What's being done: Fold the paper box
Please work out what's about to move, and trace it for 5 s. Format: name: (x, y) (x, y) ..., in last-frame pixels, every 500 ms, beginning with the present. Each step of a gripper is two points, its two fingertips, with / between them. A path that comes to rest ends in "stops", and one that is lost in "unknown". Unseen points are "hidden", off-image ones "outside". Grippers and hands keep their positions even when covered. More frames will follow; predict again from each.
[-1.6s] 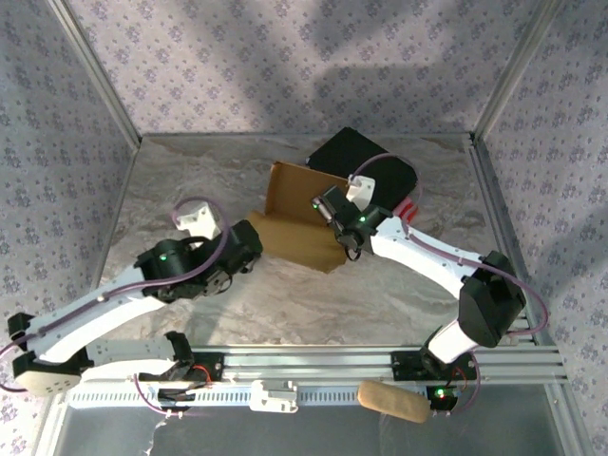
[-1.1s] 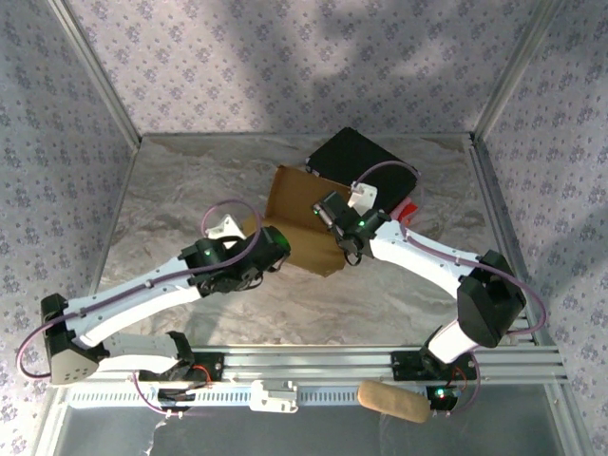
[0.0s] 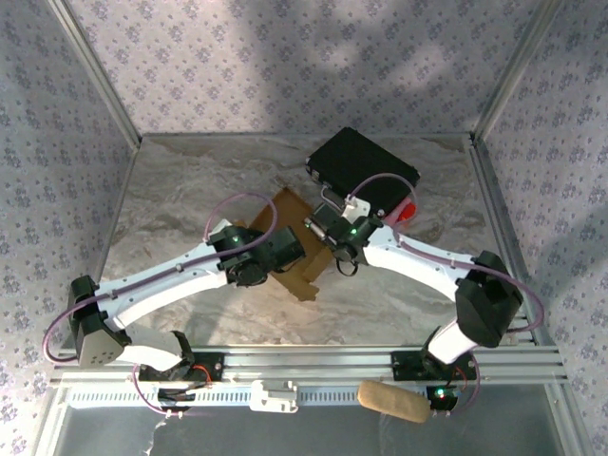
brown cardboard box: (288, 244) (277, 252) (267, 258) (265, 256) (266, 256) (276, 244) stops
robot's left gripper: (250, 254)/(250, 254) (232, 217)/(233, 217) (265, 209)/(268, 213) (261, 163)/(280, 173) (215, 252)/(225, 252) (217, 286)/(230, 282) (238, 277)/(245, 273) (227, 277)/(233, 272) (236, 279)/(243, 275) (246, 275)/(252, 271) (242, 275)/(249, 271)
robot's right gripper: (332, 229)/(355, 238) (346, 205)/(370, 214) (329, 226)/(349, 227) (304, 250)/(319, 246) (305, 254)/(314, 250) (322, 253)/(324, 253) stops

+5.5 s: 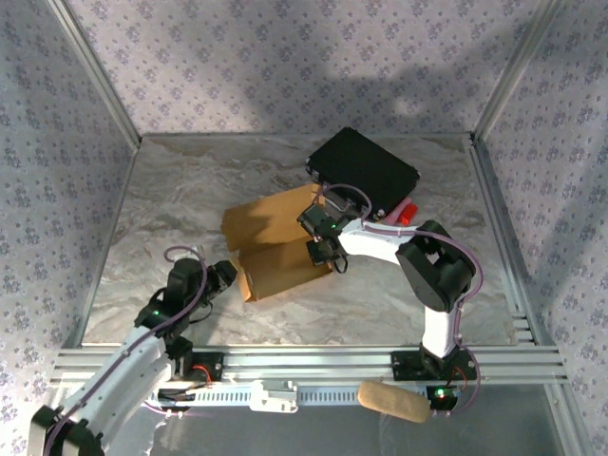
robot's left gripper: (226, 273)/(233, 267) (233, 278)/(239, 273) (233, 279)/(246, 265) (235, 277)/(245, 265) (244, 274)/(252, 267) (244, 277)/(251, 271) (247, 277)/(254, 273) (245, 278)/(249, 277) (245, 283)/(246, 282) (241, 282)/(242, 281) (229, 282)/(247, 280)

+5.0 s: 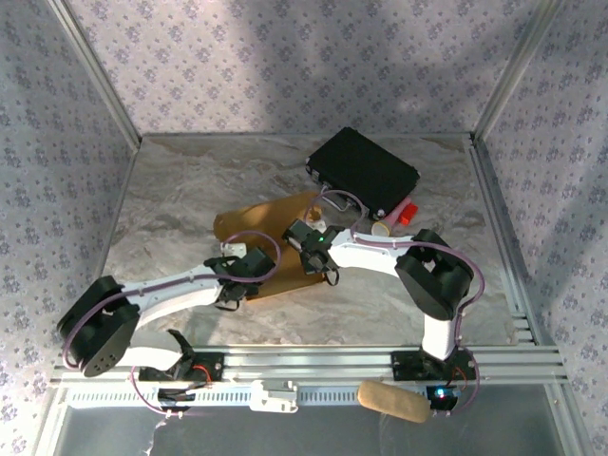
robot's left gripper: (229, 282)/(247, 280) (233, 270)/(252, 268) (234, 270)/(253, 269) (243, 273)/(252, 272) (247, 269)/(248, 269) (240, 273)/(251, 273) (244, 274)/(249, 274) (210, 241)/(233, 236) (215, 234)/(235, 233) (218, 232)/(236, 232) (227, 228)/(235, 228)
robot's right gripper: (320, 260)/(321, 260) (321, 259)/(322, 259) (323, 257)/(325, 257) (324, 258)/(325, 258) (324, 259)/(325, 258) (324, 258)/(325, 258) (323, 259)/(325, 259) (317, 259)/(330, 257) (324, 238)/(341, 234) (326, 223)/(342, 215) (319, 210)/(326, 206)

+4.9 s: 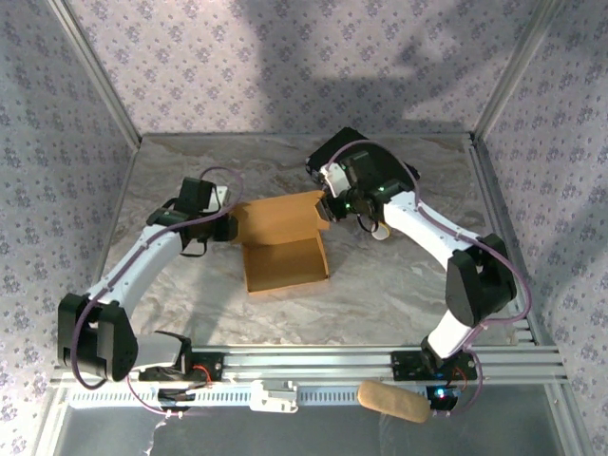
brown cardboard box: (282, 242) (282, 239) (278, 236) (274, 234) (272, 238) (273, 247) (275, 255) (277, 259) (278, 261) stops
robot's left gripper: (225, 229)/(234, 229) (232, 227)/(235, 227) (235, 224)/(237, 224) (235, 220)/(235, 220) (234, 223)/(234, 223) (232, 233)/(232, 233) (236, 247)/(236, 247) (242, 252)/(242, 252) (244, 255)/(245, 255) stops
robot's right gripper: (319, 209)/(327, 204) (322, 209)/(322, 209) (316, 207)/(317, 207) (312, 206)/(313, 206) (311, 210)/(311, 210) (308, 222)/(309, 222) (313, 236)/(314, 236) (308, 249)/(325, 248) (309, 274)/(327, 276) (297, 237)/(307, 255) (289, 237)/(291, 245)

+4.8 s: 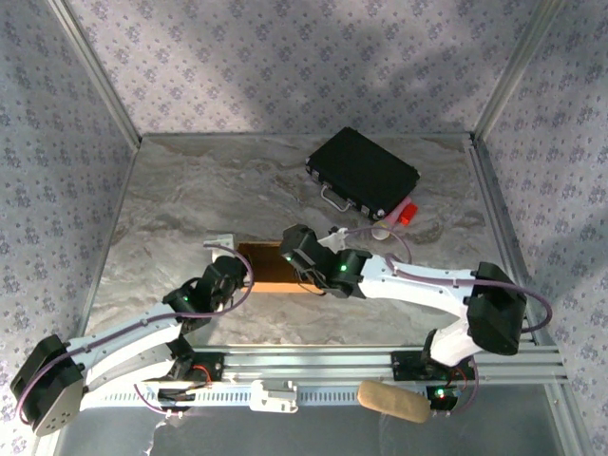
brown cardboard box: (279, 266) (284, 260) (289, 257) (288, 255) (289, 255) (293, 255) (295, 255) (295, 255) (295, 256) (293, 259) (286, 259)
robot's left gripper: (245, 256)/(245, 256) (232, 268)/(249, 266) (223, 269)/(241, 264) (238, 269)/(251, 263) (245, 274)/(256, 269) (244, 272)/(258, 265) (247, 270)/(261, 263) (249, 271)/(260, 266) (253, 270)/(259, 267) (252, 269)/(253, 269) (244, 269)/(244, 269)
robot's right gripper: (291, 234)/(297, 251) (292, 251)/(292, 252) (299, 260)/(299, 260) (302, 265)/(302, 265) (305, 264)/(317, 281) (323, 236)/(342, 245) (329, 242)/(343, 244) (331, 252)/(337, 252) (330, 253)/(340, 253) (327, 255)/(344, 258) (321, 252)/(336, 258)

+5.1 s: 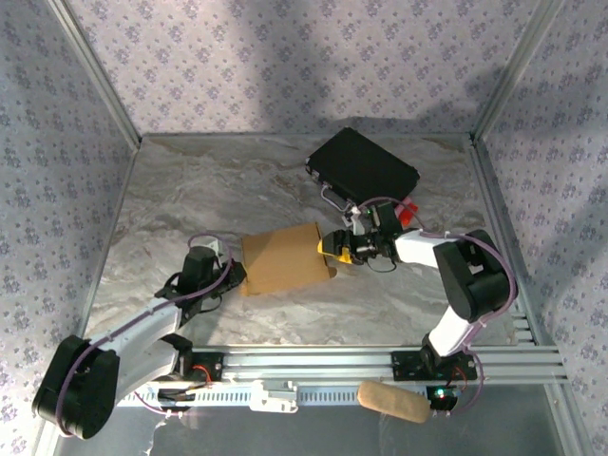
brown cardboard box: (284, 258) (284, 258) (284, 252) (295, 251) (309, 250) (323, 250) (316, 257) (307, 267) stops
robot's left gripper: (244, 269)/(244, 269) (243, 269)/(243, 269) (233, 275)/(244, 269) (257, 240)/(279, 253) (284, 249)/(294, 276) (294, 254)/(297, 265) (286, 258)/(289, 270) (273, 272)/(276, 283) stops
robot's right gripper: (319, 250)/(333, 256) (310, 249)/(320, 257) (305, 246)/(309, 253) (324, 233)/(328, 244) (344, 238)/(349, 250) (345, 237)/(351, 254) (373, 206)/(385, 221) (349, 242)/(367, 238) (342, 248)/(360, 239) (340, 246)/(352, 240) (346, 241)/(364, 234)

